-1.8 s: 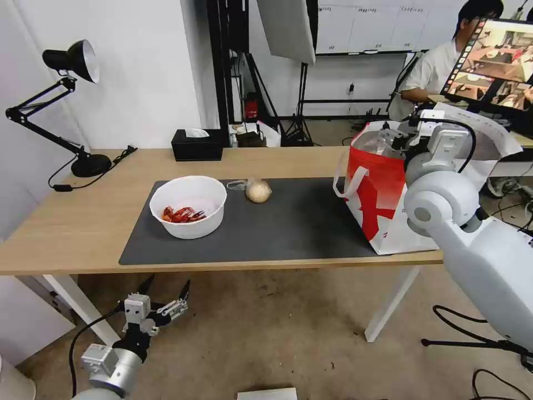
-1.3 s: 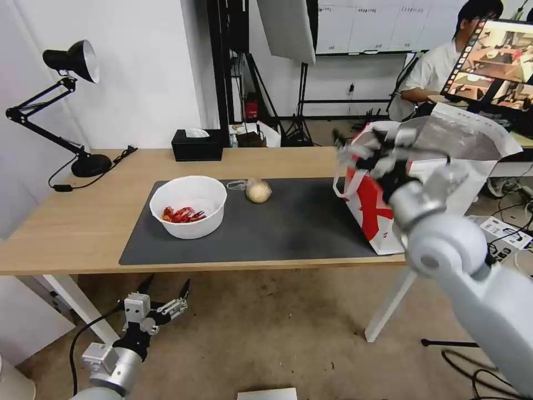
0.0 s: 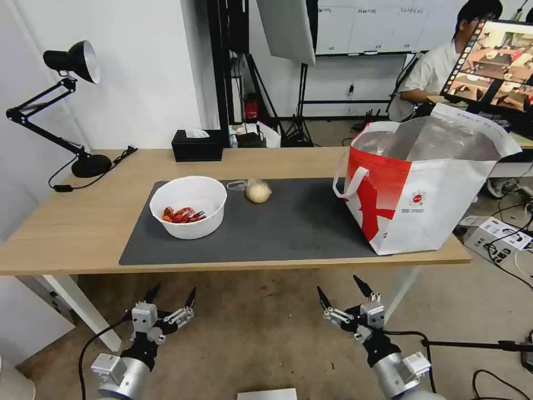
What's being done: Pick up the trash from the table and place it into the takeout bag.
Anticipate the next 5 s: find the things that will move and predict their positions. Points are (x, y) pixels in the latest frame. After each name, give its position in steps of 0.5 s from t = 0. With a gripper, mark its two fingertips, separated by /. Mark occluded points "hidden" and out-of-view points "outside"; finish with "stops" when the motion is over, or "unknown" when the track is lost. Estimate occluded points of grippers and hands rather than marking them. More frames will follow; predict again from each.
bun in clear plastic bag: (257, 190) (257, 190) (257, 190) (257, 190) (257, 190) (257, 190) (257, 190) (257, 189) (283, 171) (348, 128) (400, 94)
robot's left gripper: (159, 286)/(196, 290) (159, 286)/(196, 290) (159, 287)/(195, 291) (154, 289)/(191, 293) (154, 292)/(190, 295) (152, 293)/(188, 297) (151, 293)/(188, 297) (150, 293)/(187, 296) (150, 293)/(187, 296) (152, 291)/(189, 295) (160, 288)/(197, 293)
robot's right gripper: (354, 278)/(319, 289) (352, 277)/(317, 288) (324, 223)/(290, 240) (290, 168)/(260, 176) (279, 180)/(251, 187) (271, 186)/(245, 193) (273, 186)/(246, 193) (265, 191)/(253, 194) (272, 175)/(269, 175) (330, 118)/(327, 118) (410, 111)/(407, 111)

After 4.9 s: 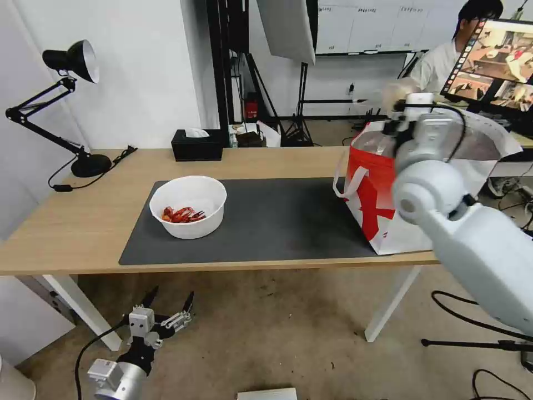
robot's left gripper: (158, 289)/(194, 293) (162, 286)/(199, 291) (163, 285)/(200, 291) (164, 283)/(200, 288) (168, 281)/(204, 286) (163, 284)/(199, 288) (165, 289)/(201, 293) (167, 292)/(203, 297) (160, 283)/(196, 289) (137, 229)/(174, 236) (127, 190)/(162, 197)
robot's right gripper: (407, 105)/(404, 105) (412, 124)/(397, 124) (425, 125)/(385, 126) (418, 120)/(373, 120) (371, 143)/(333, 151) (351, 210)/(317, 223) (355, 276)/(321, 283) stops

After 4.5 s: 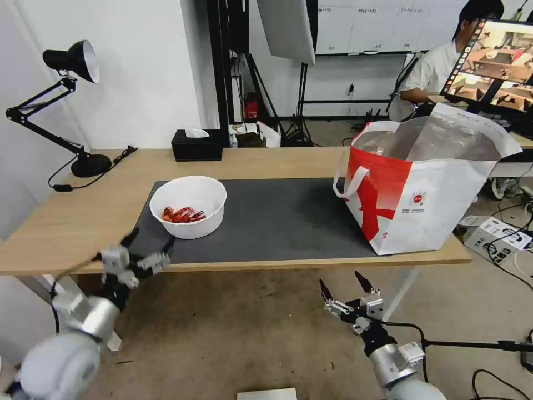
white bowl with crayfish shells: (188, 207) (188, 207) (188, 207) (188, 207) (188, 207) (188, 207) (188, 207) (192, 207) (198, 193) (262, 142) (327, 102)
robot's left gripper: (137, 229)/(174, 236) (127, 190)/(162, 197) (128, 188)/(158, 192) (133, 195)/(163, 195) (136, 201)/(164, 197) (146, 203)/(174, 198) (152, 202)/(168, 199) (165, 199)/(166, 198) (175, 172)/(175, 172) (232, 120)/(232, 120) (292, 81)/(293, 81)

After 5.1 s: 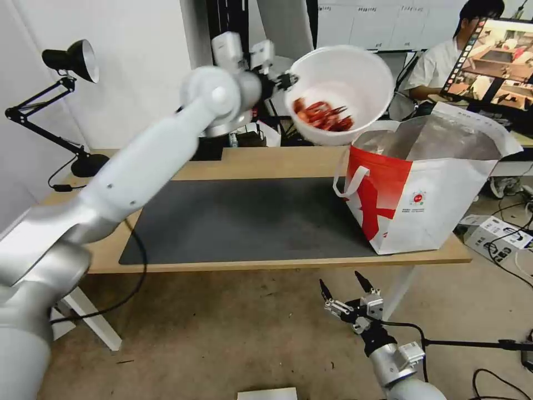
white bowl with crayfish shells: (340, 95) (373, 103) (406, 110) (413, 125) (410, 148) hidden hidden hidden hidden hidden hidden
robot's left gripper: (302, 75)/(302, 75) (366, 71)/(366, 71) (373, 88)/(374, 88) (386, 104)/(386, 104) (379, 130)/(379, 130) (364, 138)/(381, 143) (332, 120)/(368, 128) (273, 114)/(307, 121) (192, 139)/(226, 142) (131, 168)/(170, 167) (108, 228)/(148, 224)

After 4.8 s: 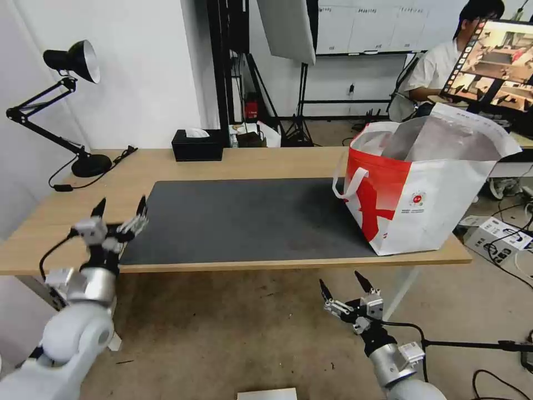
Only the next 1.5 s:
robot's left gripper: (104, 200)/(145, 197) (109, 251)/(149, 247) (104, 278)/(145, 274) (110, 278)/(150, 275)

